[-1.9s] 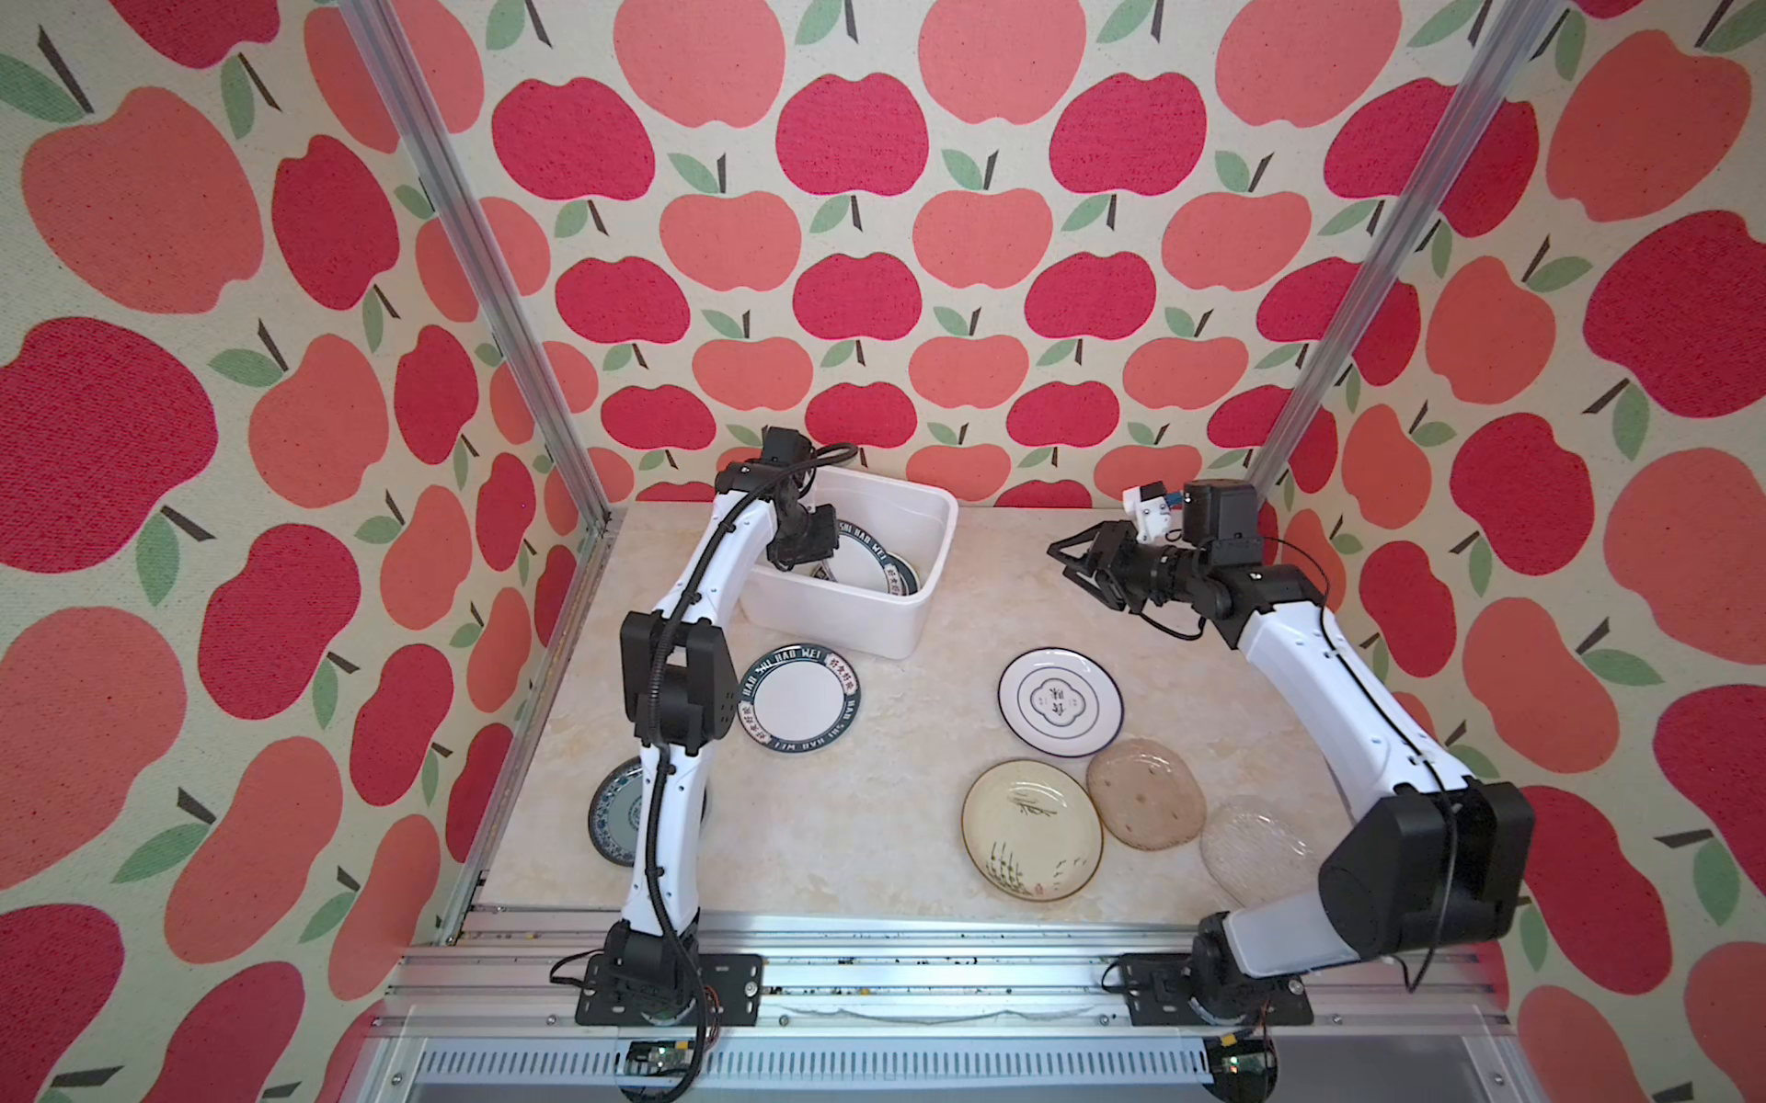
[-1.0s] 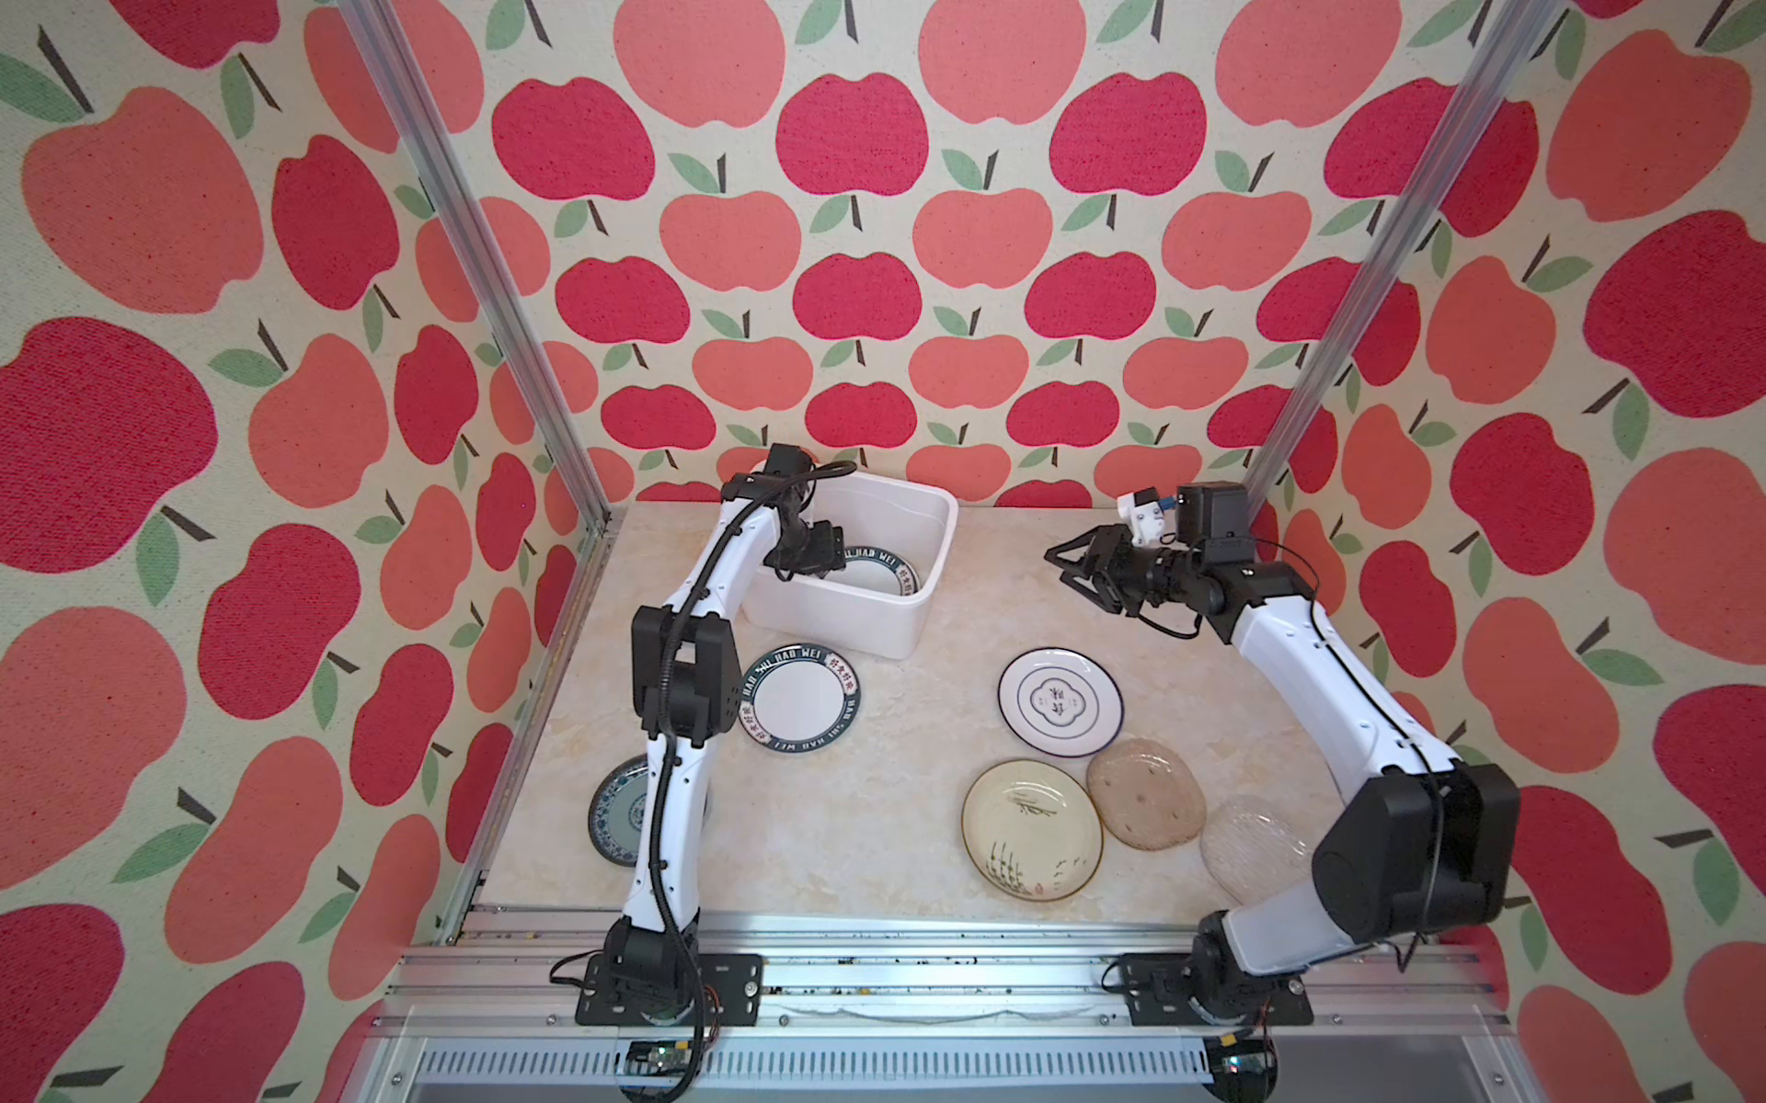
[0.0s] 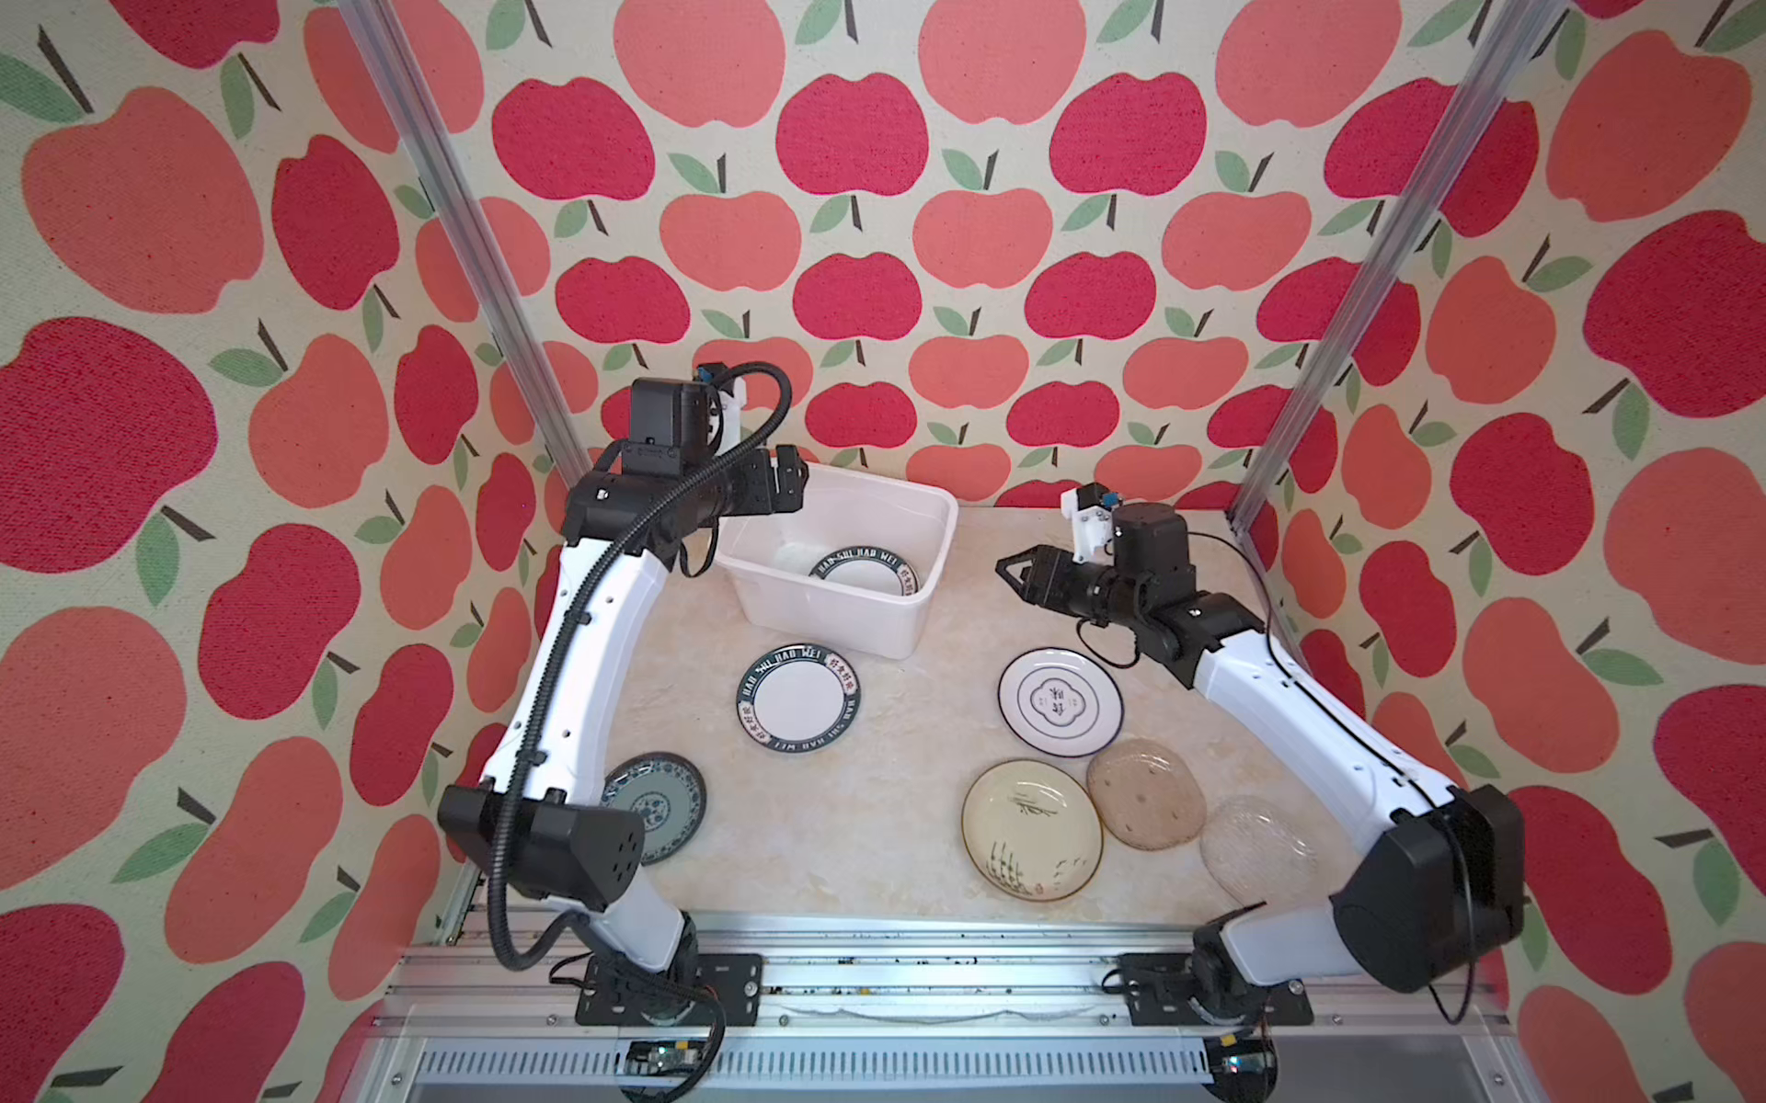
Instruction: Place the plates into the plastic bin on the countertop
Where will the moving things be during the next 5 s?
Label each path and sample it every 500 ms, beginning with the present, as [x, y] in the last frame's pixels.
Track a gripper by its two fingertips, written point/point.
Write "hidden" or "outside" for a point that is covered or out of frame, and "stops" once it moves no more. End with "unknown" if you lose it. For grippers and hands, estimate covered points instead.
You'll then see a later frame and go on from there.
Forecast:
left gripper: [803, 461]/[800, 507] [772, 614]/[778, 657] [764, 681]/[751, 735] [769, 700]/[739, 758] [768, 713]/[752, 741] [762, 713]/[755, 725] [755, 703]/[749, 718] [751, 703]/[745, 720] [752, 705]/[746, 722] [759, 714]/[753, 731] [767, 717]/[759, 733]
right gripper: [996, 565]/[1015, 590] [974, 605]/[1000, 638] [961, 628]/[1000, 664] [962, 629]/[1009, 671] [965, 617]/[1012, 662] [964, 618]/[1011, 663] [962, 632]/[1008, 672] [945, 658]/[987, 690] [929, 682]/[974, 710] [883, 769]/[930, 800] [836, 791]/[861, 813]

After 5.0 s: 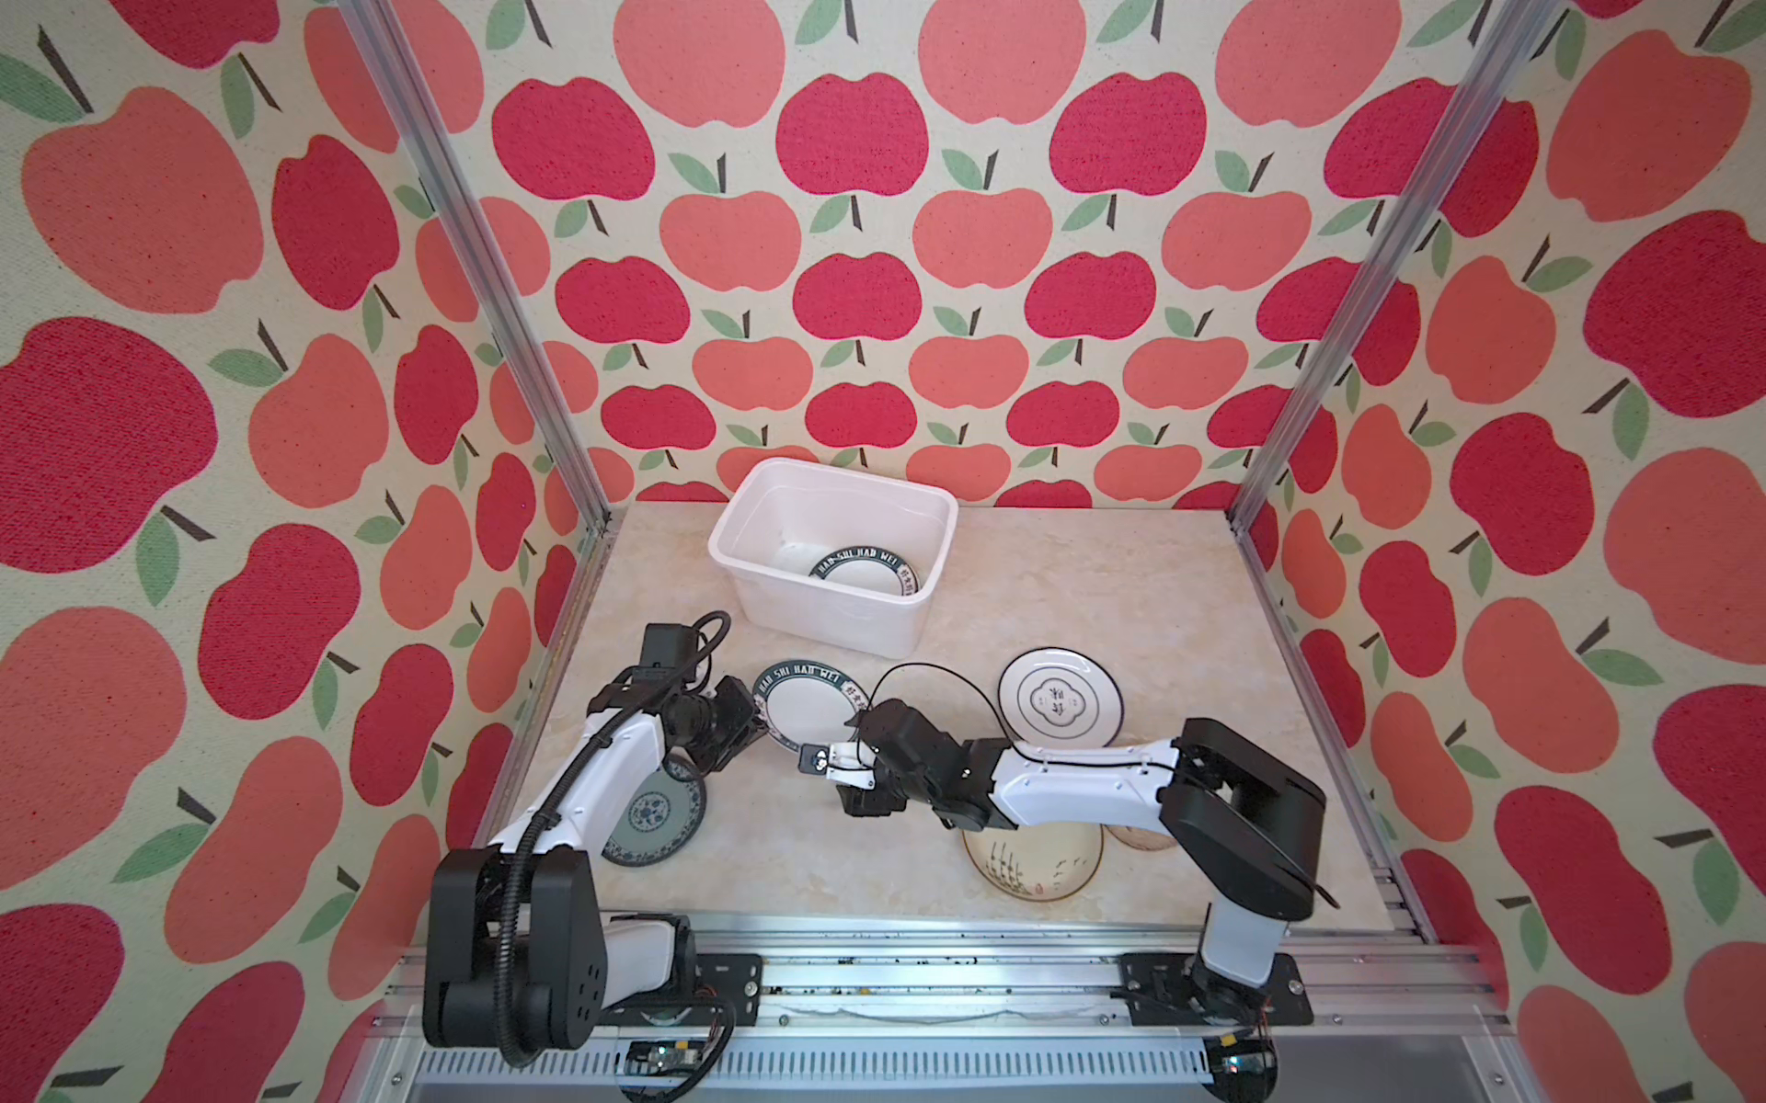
white plate with green lettered rim: [811, 706] [808, 706] [811, 699] [813, 690] [812, 693] [813, 696] [814, 700] [800, 671] [785, 596] [770, 522] [808, 502]
left gripper: [767, 717]/[759, 733] [767, 717]/[759, 733] [767, 709]/[754, 733] [772, 699]/[749, 735] [766, 686]/[747, 720] [764, 691]/[754, 720] [762, 696]/[760, 720] [749, 670]/[746, 688] [732, 600]/[728, 616] [715, 530]/[710, 544] [760, 500]/[757, 514]
right gripper: [836, 791]/[861, 813] [833, 783]/[850, 805] [831, 770]/[847, 796] [831, 758]/[847, 786] [830, 759]/[846, 787] [828, 761]/[843, 789] [826, 763]/[840, 791] [877, 742]/[898, 774] [980, 696]/[1012, 729] [1083, 649]/[1125, 684] [1104, 660]/[1143, 696]

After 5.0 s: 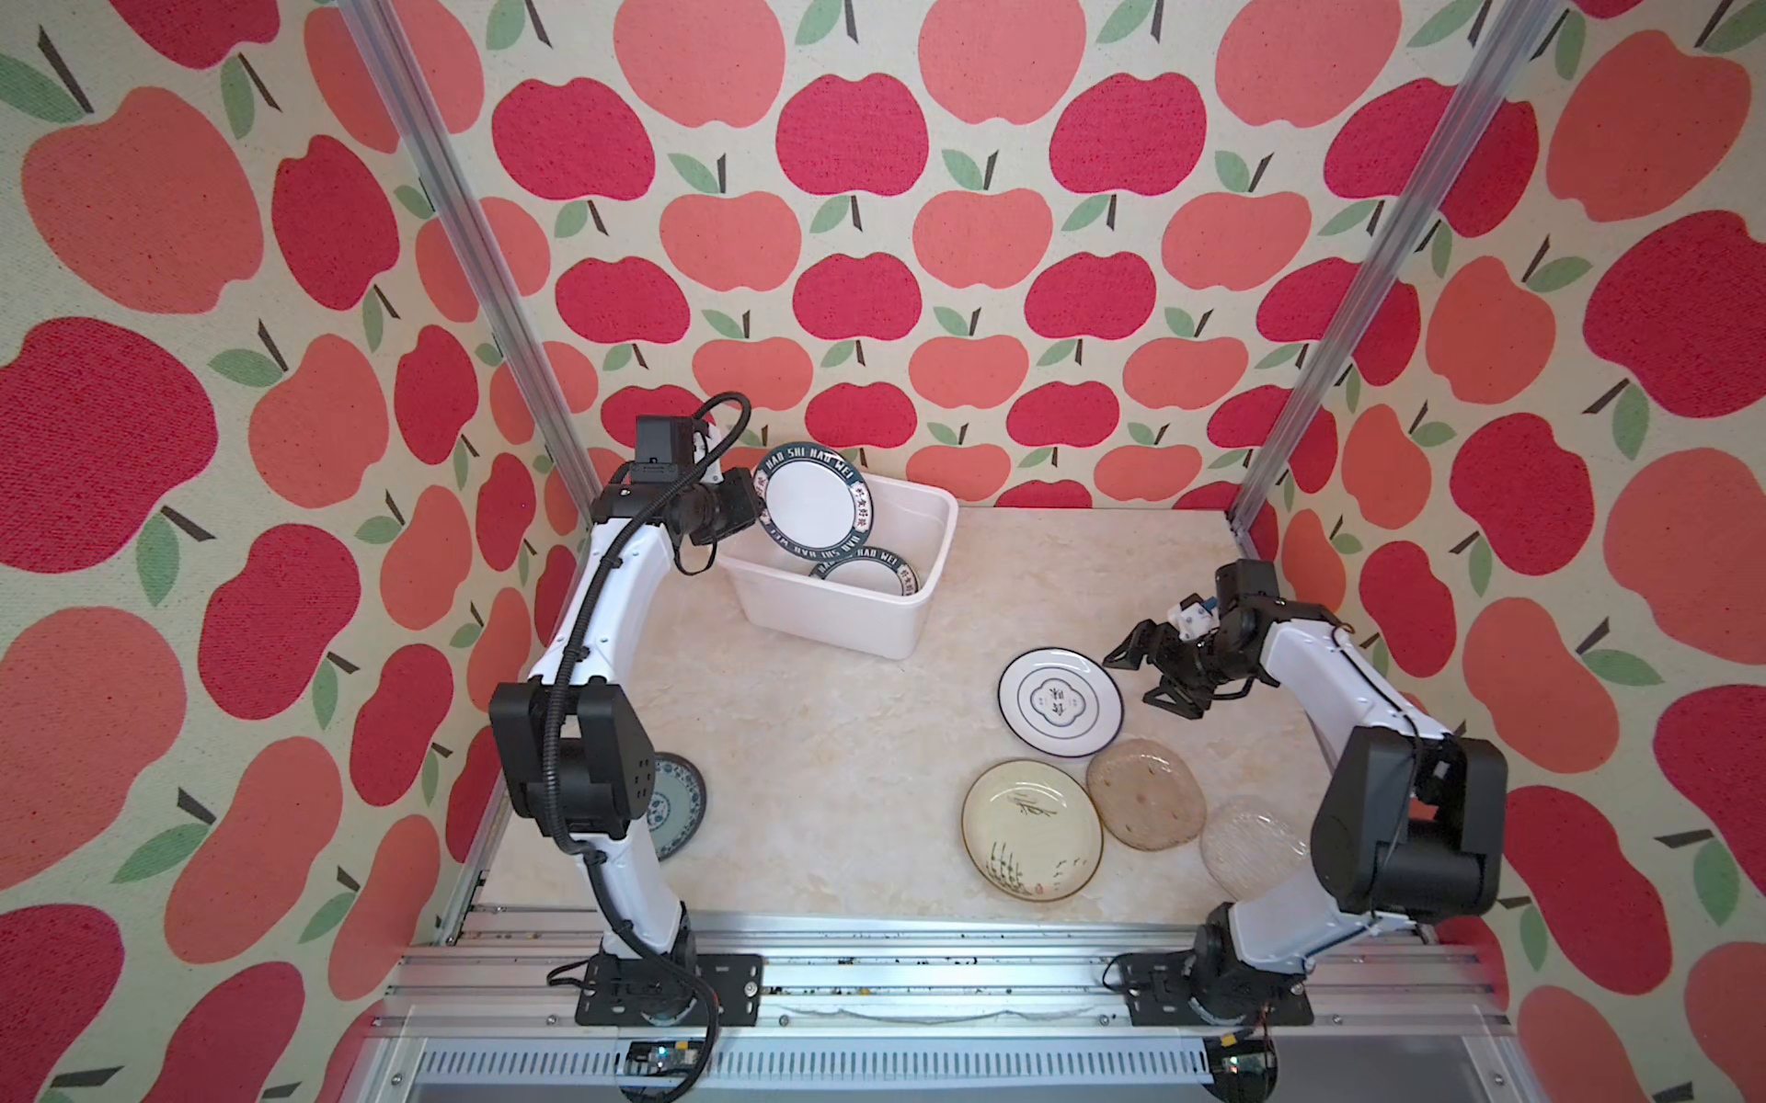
white plate with green lettered rim: [811, 502] [858, 521] [874, 548] [880, 558] [880, 570] stops
white plate with thin dark rim: [1060, 700] [1060, 700] [1060, 700] [1060, 700] [1060, 700] [1060, 700] [1060, 700] [1057, 700] [1049, 699] [1049, 654] [1057, 562]
left gripper: [764, 499]/[762, 513] [817, 502]/[814, 516] [836, 522]/[833, 536] [844, 535]/[842, 549] [846, 538]/[845, 559] [850, 515]/[850, 544] [879, 496]/[874, 526] [931, 522]/[913, 548] [949, 557]/[924, 585] [940, 541]/[920, 570] [921, 510]/[910, 540]
right gripper: [1104, 662]/[1142, 698] [1101, 662]/[1142, 698] [1104, 660]/[1142, 695] [1104, 662]/[1142, 698] [1104, 662]/[1142, 698] [1102, 668]/[1144, 705] [1099, 679]/[1140, 716] [1091, 688]/[1125, 719] [1087, 695]/[1109, 714] [1099, 665]/[1109, 673] [1113, 578]/[1121, 587]

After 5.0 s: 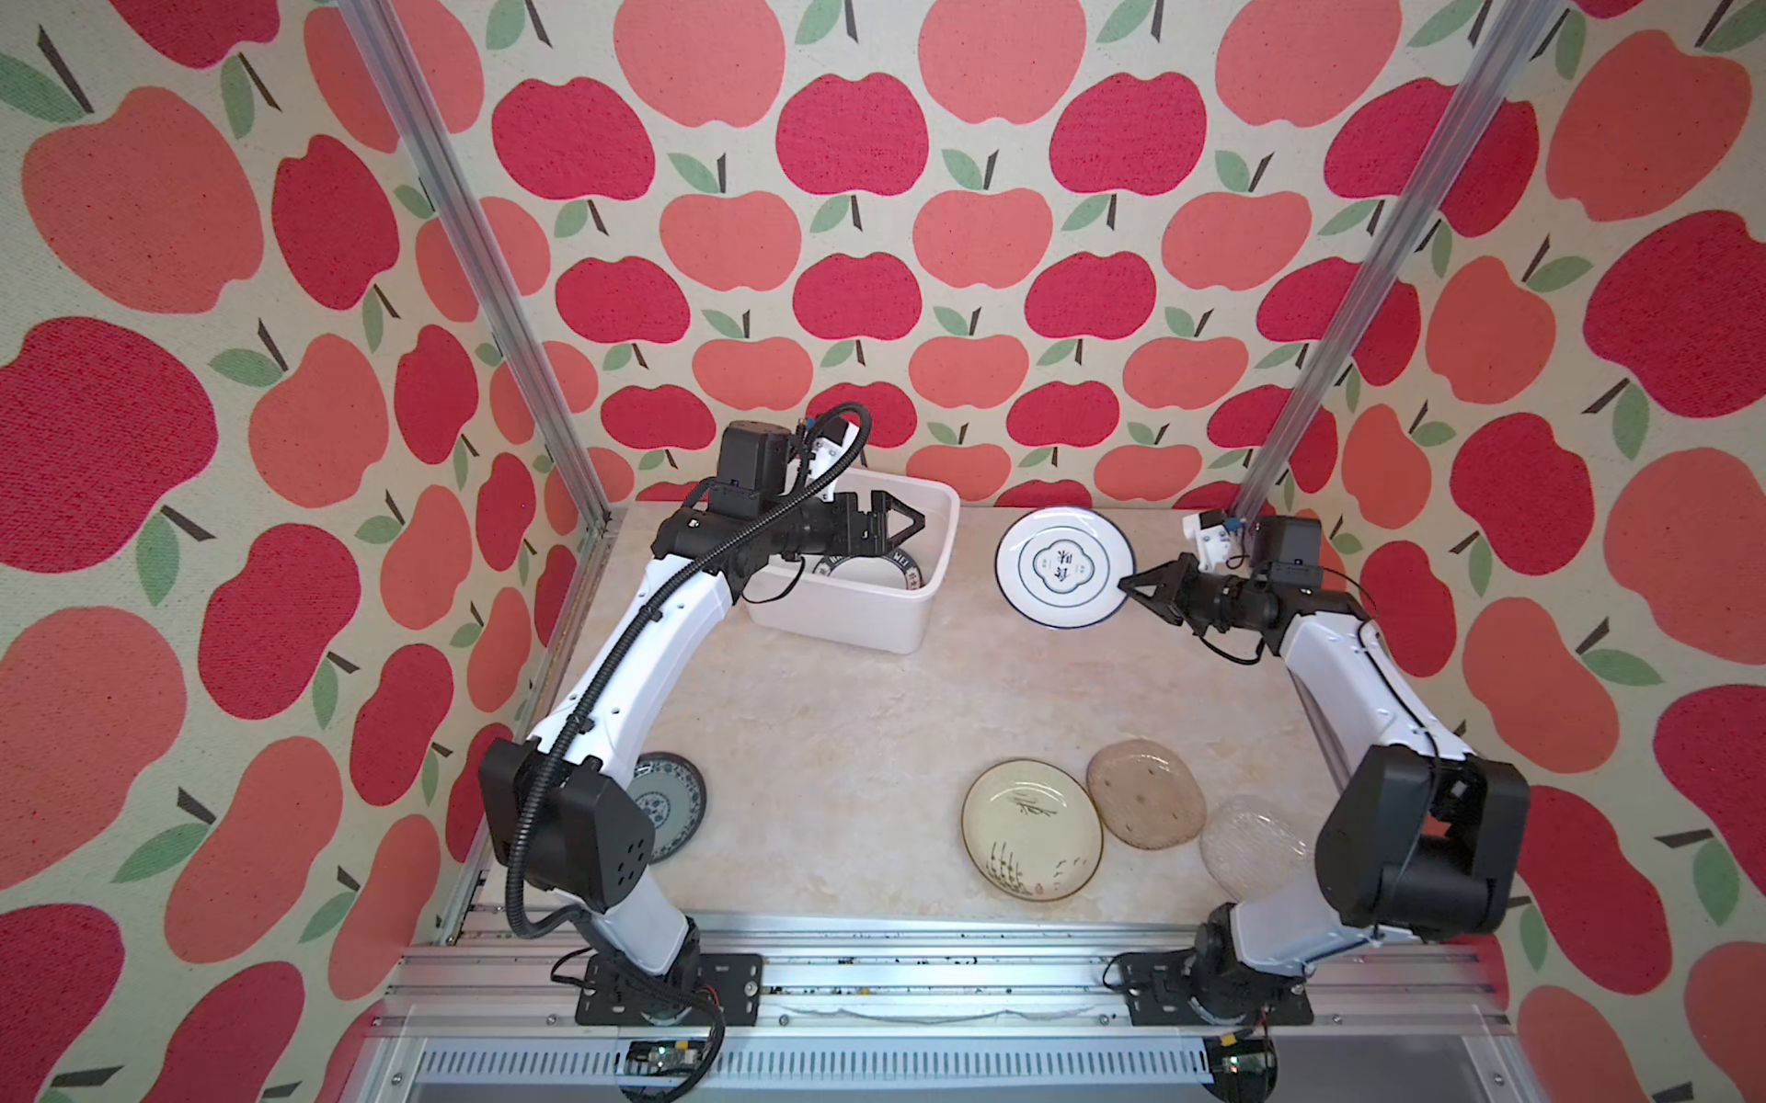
white plate with thin dark rim: [1062, 565] [985, 518] [960, 521] [939, 518] [887, 512] [843, 512] [852, 548] [860, 558] [864, 565] stops
left gripper: [922, 510]/[911, 540] [919, 507]/[905, 532] [911, 510]/[905, 524] [895, 512]/[893, 521] [847, 503]/[844, 515] [813, 491]/[810, 505] [828, 522]/[826, 536] [839, 534]/[836, 547] [844, 540]/[841, 554] [849, 547]/[846, 561] [849, 542]/[852, 571]
right gripper: [1118, 582]/[1126, 590] [1046, 529]/[1051, 540] [1021, 529]/[1027, 540] [1025, 532]/[1036, 548] [1054, 544]/[1073, 566] [1078, 576]/[1100, 600] [1081, 585]/[1103, 607] stops

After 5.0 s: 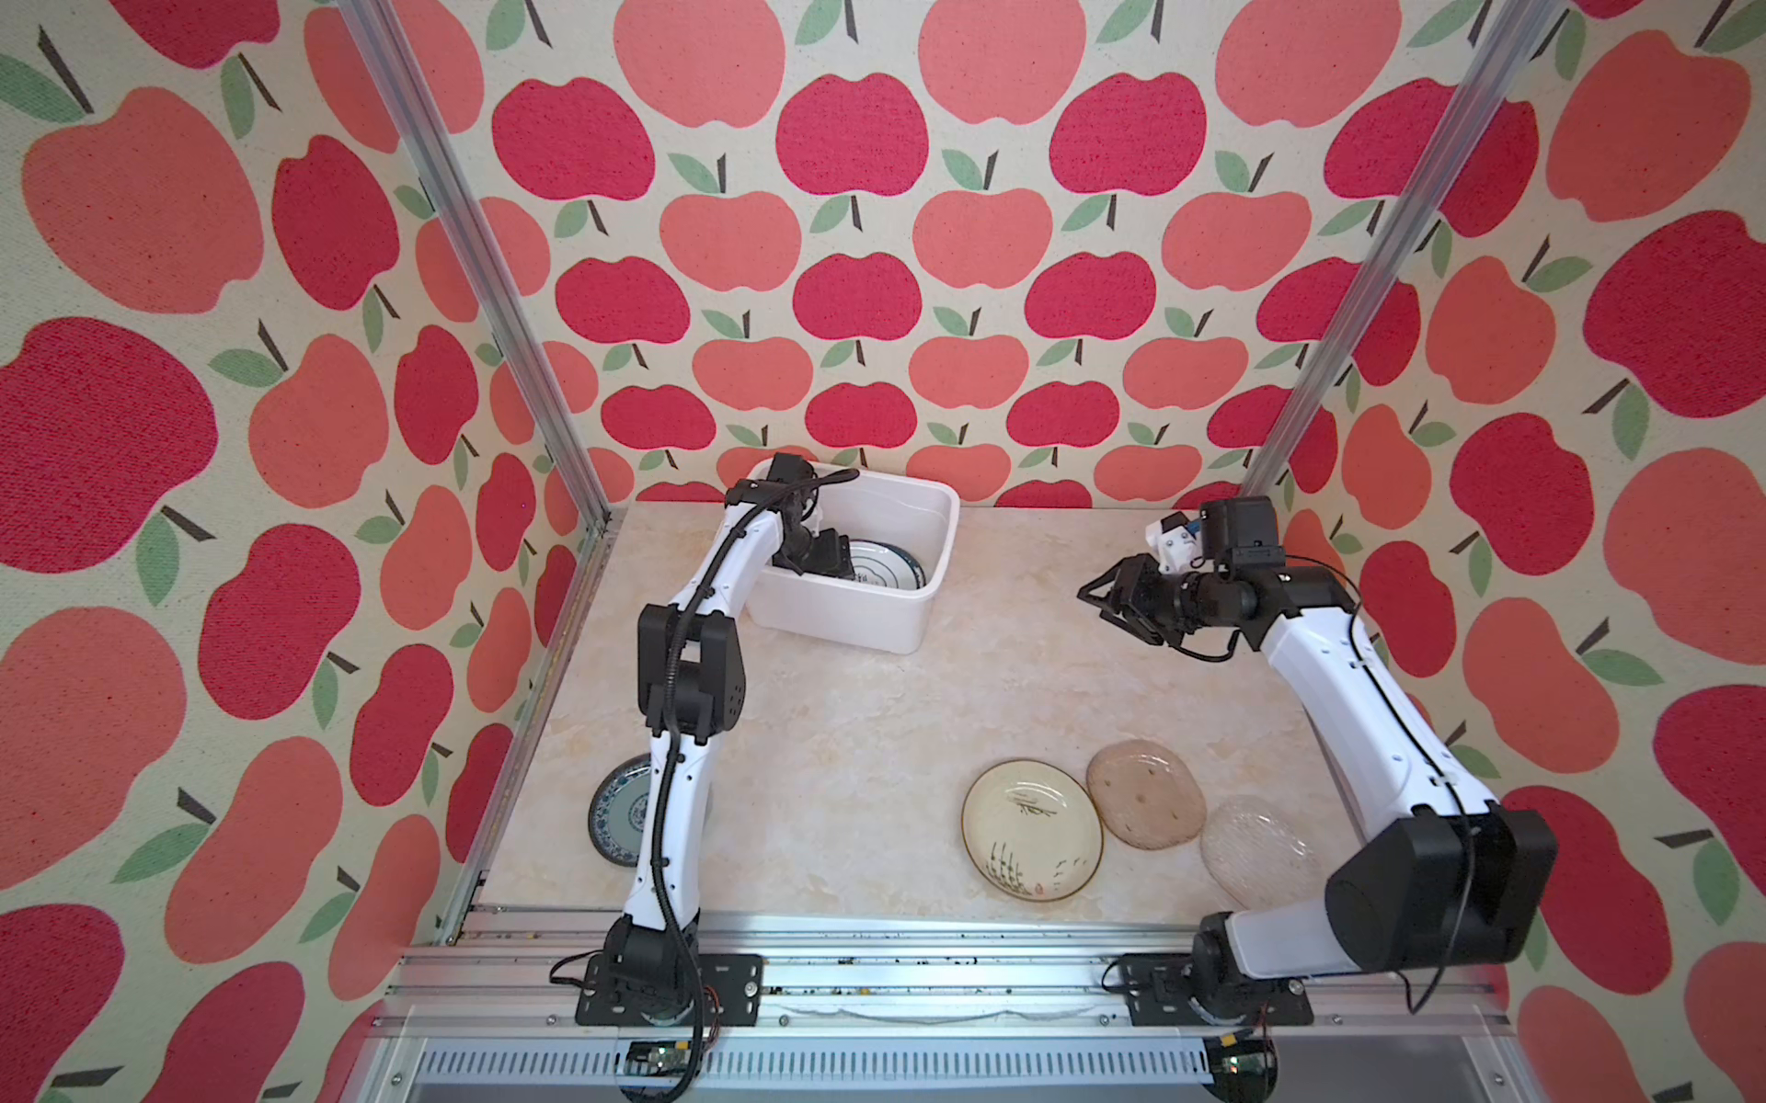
cream plate with plant motif: [1032, 830] [1032, 830] [1032, 830] [1032, 830] [1031, 831] [1017, 828] [976, 790] [961, 755] [945, 719] stops
left gripper: [850, 546]/[853, 574] [841, 491]/[842, 528] [819, 457]/[819, 501] [726, 542]/[729, 589] [732, 551]/[734, 601] [751, 552]/[749, 602] [780, 565]/[776, 613] [815, 620]/[823, 659] [850, 675]/[869, 706] [872, 693]/[859, 728] [892, 711]/[868, 740]
right gripper: [1079, 593]/[1101, 615] [1052, 643]/[1086, 655] [1028, 698]/[1072, 697] [1021, 772]/[1065, 749] [1025, 786]/[1058, 762] [1029, 787]/[1040, 776] [1024, 776]/[1035, 765] [1010, 751]/[1021, 743] [997, 727]/[1008, 721] [988, 714]/[1005, 724] [976, 704]/[1001, 722]

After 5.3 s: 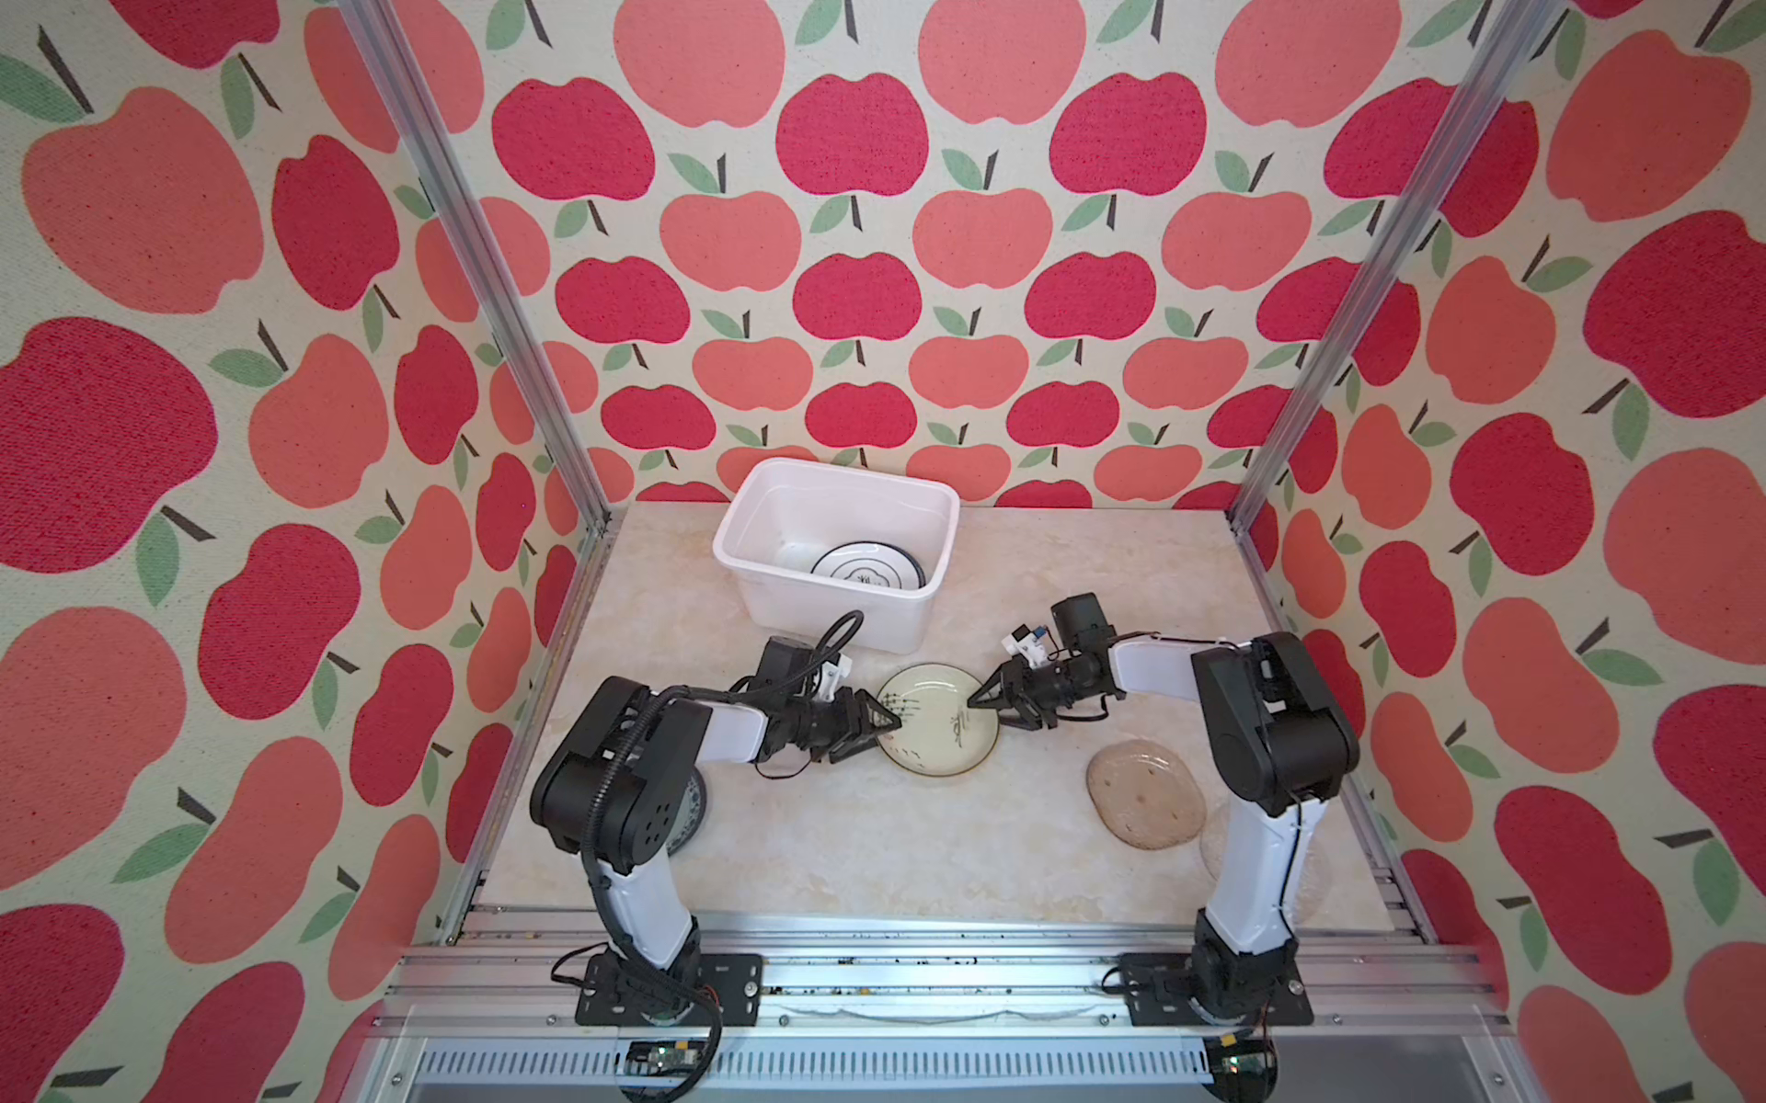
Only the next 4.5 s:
cream plate with plant motif: [935, 720] [927, 716] [929, 711] [947, 705] [963, 676] [966, 621] [954, 585] [939, 566] [902, 536] [861, 502]
left gripper: [900, 717]/[878, 742] [901, 719]/[874, 743] [902, 717]/[873, 742] [902, 710]/[876, 735] [892, 660]/[870, 685] [888, 592]/[872, 616] [905, 581]/[891, 600] [912, 573]/[903, 585] [882, 545]/[873, 556] [842, 513]/[833, 524]
right gripper: [968, 700]/[999, 720] [953, 704]/[989, 723] [952, 705]/[985, 722] [973, 702]/[990, 714] [993, 673]/[1002, 682] [1000, 616]/[1008, 626] [986, 584]/[995, 595] [969, 568]/[980, 579] [988, 557]/[1001, 571] [1015, 546]/[1032, 565]

